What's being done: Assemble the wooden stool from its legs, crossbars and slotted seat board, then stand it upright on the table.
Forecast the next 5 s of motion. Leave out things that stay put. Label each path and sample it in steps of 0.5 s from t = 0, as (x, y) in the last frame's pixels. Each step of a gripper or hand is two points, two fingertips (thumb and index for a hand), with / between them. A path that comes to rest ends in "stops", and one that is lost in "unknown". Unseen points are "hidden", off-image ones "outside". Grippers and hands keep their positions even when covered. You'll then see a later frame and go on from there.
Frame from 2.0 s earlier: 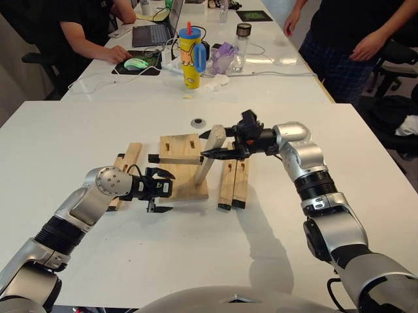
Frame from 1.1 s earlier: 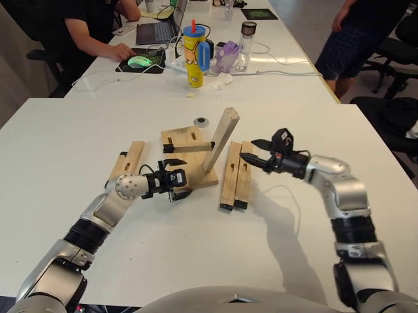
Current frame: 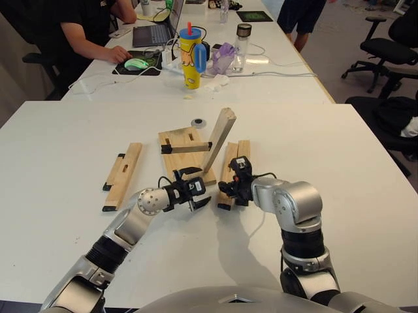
wooden stool leg: (229, 175) (227, 177) (247, 134) (266, 92) (233, 128) (223, 153) (219, 168) (203, 165) (174, 156) (146, 147) (146, 146)
wooden stool leg: (242, 173) (263, 172) stops
left gripper: (203, 170)/(212, 197) (210, 171)/(219, 199) (207, 154)/(215, 180) (204, 137)/(211, 160) (208, 124)/(213, 143) (213, 130)/(216, 144) (209, 143)/(213, 152) (189, 145)/(195, 153) (164, 139)/(170, 147) (138, 132)/(145, 141) (143, 132)/(149, 143)
right gripper: (218, 183)/(235, 178) (223, 186)/(234, 181) (245, 160)/(258, 151) (268, 133)/(282, 122) (249, 171)/(257, 153) (241, 188)/(246, 168) (239, 194)/(241, 174) (227, 189)/(232, 173) (208, 183)/(216, 171) (188, 177)/(200, 168) (183, 179)/(196, 169)

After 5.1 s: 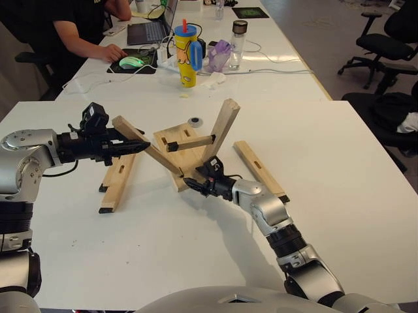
slotted wooden seat board: (184, 155) (184, 156) (197, 155) (203, 156) (206, 156) stops
wooden stool leg: (220, 132) (220, 132) (231, 134) (242, 136) (246, 136) (248, 136) (246, 134) stops
short black-tipped wooden crossbar: (191, 143) (191, 143) (201, 143) (210, 145) (215, 146) (217, 146) (216, 143) (215, 145) stops
wooden stool leg: (148, 146) (149, 147) (171, 147) (178, 148) (182, 148) (185, 146) (184, 143) (183, 144) stops
left gripper: (145, 132)/(151, 143) (145, 134)/(151, 147) (173, 134)/(180, 147) (181, 135)/(188, 149) (185, 134)/(192, 148) (188, 133)/(195, 147) (187, 129)/(192, 143) (180, 138)/(188, 155) (155, 53)/(170, 61) (165, 35)/(182, 39) (159, 50)/(179, 56)
right gripper: (183, 179)/(195, 169) (181, 181)/(193, 170) (180, 182)/(192, 171) (192, 162)/(202, 153) (197, 142)/(200, 137) (199, 122)/(195, 120) (222, 165)/(226, 164) (209, 175)/(214, 173) (207, 174)/(211, 172) (205, 173)/(209, 171) (204, 169)/(208, 168)

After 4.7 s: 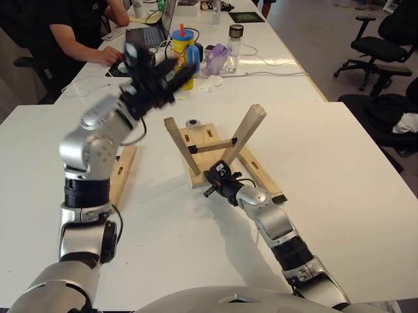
slotted wooden seat board: (206, 155) (206, 154) (207, 153) (208, 153) (208, 152) (206, 157) (202, 164) (201, 166) (208, 171) stops
wooden stool leg: (243, 136) (244, 136) (245, 135) (244, 136) (239, 136) (222, 149) (190, 160) (183, 161) (178, 166) (158, 138) (174, 115)
short black-tipped wooden crossbar: (212, 146) (213, 145) (213, 145) (212, 144) (207, 144) (194, 148) (174, 145) (170, 143) (175, 144) (179, 128) (201, 117)
wooden stool leg: (182, 146) (182, 145) (182, 144) (181, 143) (175, 143) (166, 135) (158, 127) (155, 126) (168, 126) (193, 110) (227, 110)
left gripper: (178, 59)/(197, 65) (146, 44)/(167, 50) (124, 58)/(142, 66) (148, 171)/(154, 192) (185, 184)/(195, 206) (174, 173)/(186, 192) (150, 154)/(162, 170) (143, 171)/(152, 193) (178, 195)/(190, 219) (170, 171)/(182, 188) (170, 150)/(182, 166)
right gripper: (204, 172)/(208, 171) (204, 167)/(208, 166) (208, 166)/(213, 165) (233, 178)/(237, 175) (238, 135)/(242, 133) (209, 132)/(213, 130) (194, 140)/(198, 138) (217, 158)/(221, 151) (230, 174)/(234, 167) (223, 183)/(226, 178) (201, 186)/(203, 182)
standing person's right-side hand: outside outside outside outside outside outside outside outside (325, 3)/(325, 7) (344, 6)/(345, 10) (357, 31)/(355, 38)

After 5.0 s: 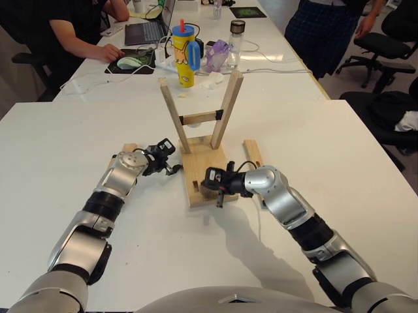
short black-tipped wooden crossbar: (109, 173) (111, 173) (111, 173) (112, 172) (112, 172) (110, 162) (146, 104) (191, 80) (209, 96) (213, 104) (236, 120)
left gripper: (170, 150)/(182, 166) (91, 149)/(123, 159) (69, 162)/(100, 170) (91, 174)/(114, 179) (101, 175)/(116, 179) (102, 164)/(115, 166) (136, 109)/(150, 115) (178, 85)/(192, 94) (199, 98)/(210, 109) (203, 106)/(214, 116) (198, 107)/(213, 119)
right gripper: (201, 186)/(203, 182) (209, 153)/(213, 151) (221, 147)/(225, 145) (217, 149)/(221, 147) (214, 148)/(218, 147) (215, 139)/(219, 137) (215, 106)/(220, 106) (219, 73)/(225, 73) (223, 61)/(231, 62) (226, 66)/(234, 68) (248, 88)/(256, 90)
standing person's left-side hand: outside (298, 23)/(295, 27) (361, 43)/(357, 49) (346, 37)/(338, 44) (335, 35)/(329, 37) (332, 41)/(328, 44) outside outside outside outside outside
standing person's right-side hand: (357, 31)/(355, 38) (364, 43)/(362, 50) (369, 40)/(366, 47) (400, 68)/(396, 76) (374, 74)/(377, 80) outside outside outside outside outside outside

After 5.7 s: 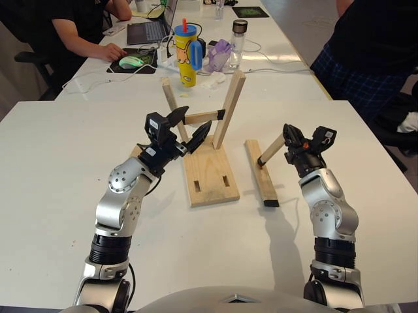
short black-tipped wooden crossbar: (276, 146) (272, 148) (269, 150) stops
left gripper: (189, 106)/(212, 121) (189, 108)/(212, 122) (190, 109)/(212, 124) (190, 110)/(212, 125) (189, 110)/(212, 125) (188, 111)/(211, 125) (188, 110)/(211, 123) (187, 110)/(211, 122) (187, 110)/(211, 121) (183, 114)/(209, 127) (179, 118)/(207, 133)
right gripper: (285, 125)/(293, 127) (277, 129)/(284, 130) (269, 133)/(276, 133) (261, 132)/(268, 131) (268, 108)/(277, 106) (270, 78)/(283, 75) (261, 95)/(270, 94) (259, 99)/(265, 99) (285, 48)/(291, 50) (276, 100)/(286, 98) (268, 152)/(282, 147)

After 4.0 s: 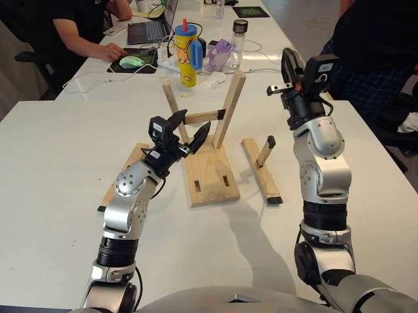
wooden stool leg: (261, 170) (261, 170) (261, 170) (261, 170) (260, 169) (263, 160) (267, 149) (244, 151) (237, 156) (234, 164) (177, 148)
short black-tipped wooden crossbar: (266, 151) (266, 151) (266, 151) (266, 151) (265, 151) (282, 139) (304, 123) (284, 123) (277, 127) (272, 135) (209, 125)
left gripper: (187, 110)/(211, 121) (183, 114)/(209, 127) (179, 118)/(207, 133) (181, 123)/(206, 136) (189, 129)/(209, 140) (191, 128)/(206, 137) (192, 125)/(201, 131) (206, 126)/(215, 131) (210, 130)/(217, 133) (209, 136)/(216, 138) (156, 128)/(163, 130)
right gripper: (285, 48)/(291, 50) (276, 100)/(286, 98) (268, 152)/(282, 147) (259, 177)/(273, 171) (256, 177)/(271, 171) (262, 171)/(275, 164) (270, 163)/(281, 156) (253, 169)/(261, 160) (247, 176)/(254, 165) (244, 184)/(250, 171) (240, 191)/(247, 176)
standing person's left-side hand: outside outside outside outside outside outside outside outside (344, 14)/(340, 18) (334, 25)/(330, 28) (324, 39)/(319, 43)
standing person's right-side hand: outside outside outside (384, 56)/(386, 62) (391, 39)/(393, 45) (392, 37)/(394, 43) (391, 38)/(393, 44) (384, 36)/(385, 42) (394, 20)/(390, 31) (401, 49)/(400, 58) (388, 81)/(391, 87)

